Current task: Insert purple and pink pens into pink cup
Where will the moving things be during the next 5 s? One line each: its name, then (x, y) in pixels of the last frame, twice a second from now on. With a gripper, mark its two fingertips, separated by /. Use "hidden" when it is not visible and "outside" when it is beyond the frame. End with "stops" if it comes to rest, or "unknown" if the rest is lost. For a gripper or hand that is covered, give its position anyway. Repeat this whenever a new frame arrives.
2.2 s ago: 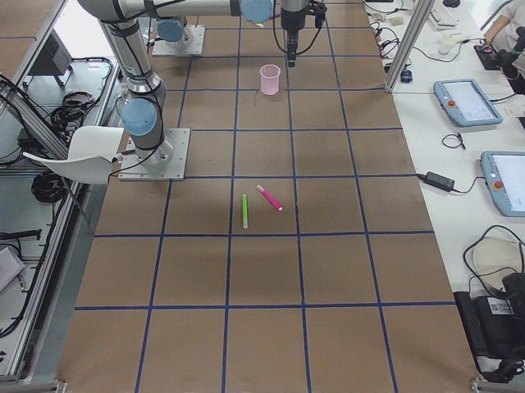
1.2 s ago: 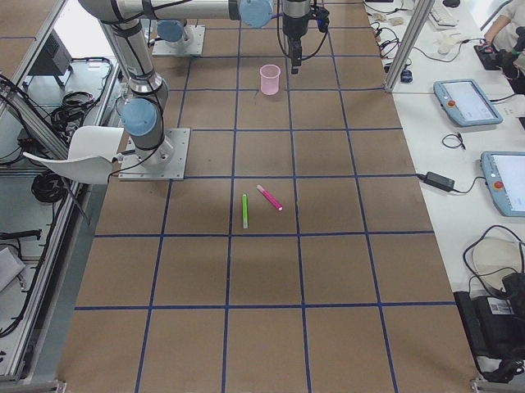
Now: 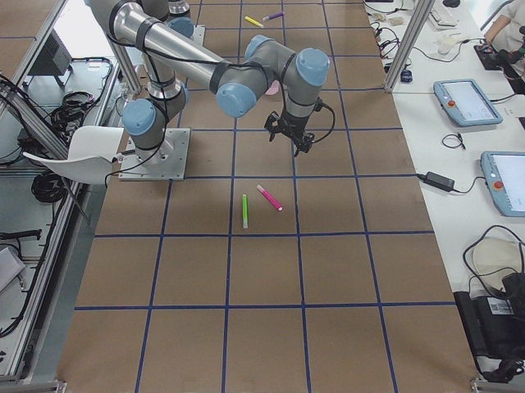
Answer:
pink pen: (269, 197) (269, 197) (269, 197) (269, 197) (270, 197) (273, 198) (276, 198) (289, 172) (301, 144) (292, 103) (281, 73)
robot's left gripper: outside outside outside/(284, 0) (277, 1)/(285, 9) (276, 8)/(284, 15) (277, 11)/(282, 17) (278, 15)/(280, 16) (283, 8)/(285, 9) outside outside outside
robot's right gripper: (274, 139)/(296, 154) (266, 166)/(291, 169) (265, 191)/(287, 184) (264, 202)/(284, 191) (263, 206)/(280, 196) (269, 206)/(278, 200) (276, 203)/(280, 201) (293, 191)/(297, 189) (301, 152)/(305, 151) (294, 108)/(298, 107) (279, 77)/(283, 76)

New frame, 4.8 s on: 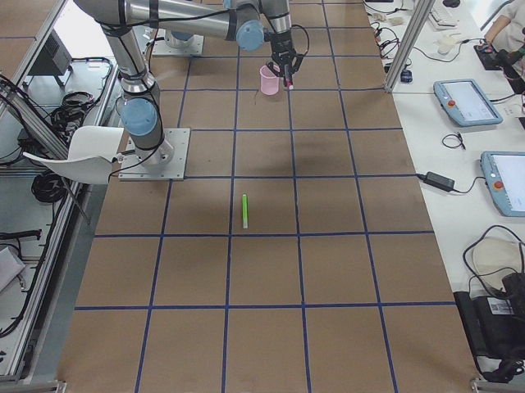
pink pen: (287, 78) (273, 65) (269, 67) (269, 72) (270, 78) stops
robot's left gripper: outside outside outside/(308, 1) (309, 1)/(310, 3) (312, 1)/(313, 2) (314, 1)/(315, 3) (313, 7)/(314, 8) (303, 31)/(305, 32) (292, 46)/(294, 48) (288, 49)/(290, 51) (283, 51)/(285, 53)
robot's right gripper: (286, 85)/(290, 84) (272, 73)/(276, 72) (268, 70)/(272, 69) (266, 72)/(270, 71) (266, 72)/(273, 71) (266, 65)/(286, 61) (278, 63)/(301, 65) (280, 63)/(299, 72) (278, 51)/(285, 66) (276, 42)/(276, 59) (277, 45)/(276, 62)

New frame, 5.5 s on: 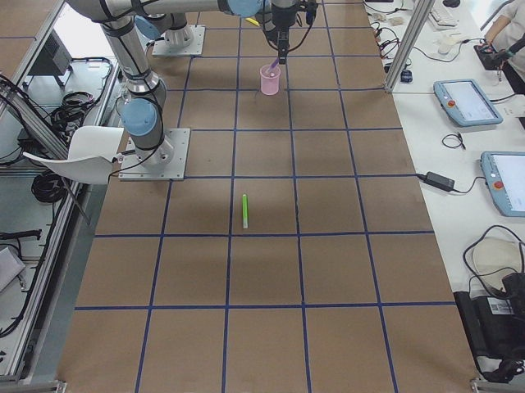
purple pen: (276, 62) (276, 64) (274, 69) (271, 74) stops
robot's left gripper: (283, 52)/(285, 54) (282, 55)/(284, 57) (279, 60)/(282, 62) (276, 61)/(282, 66) (279, 45)/(291, 56) (287, 25)/(295, 38) (285, 1)/(291, 13) outside outside outside outside

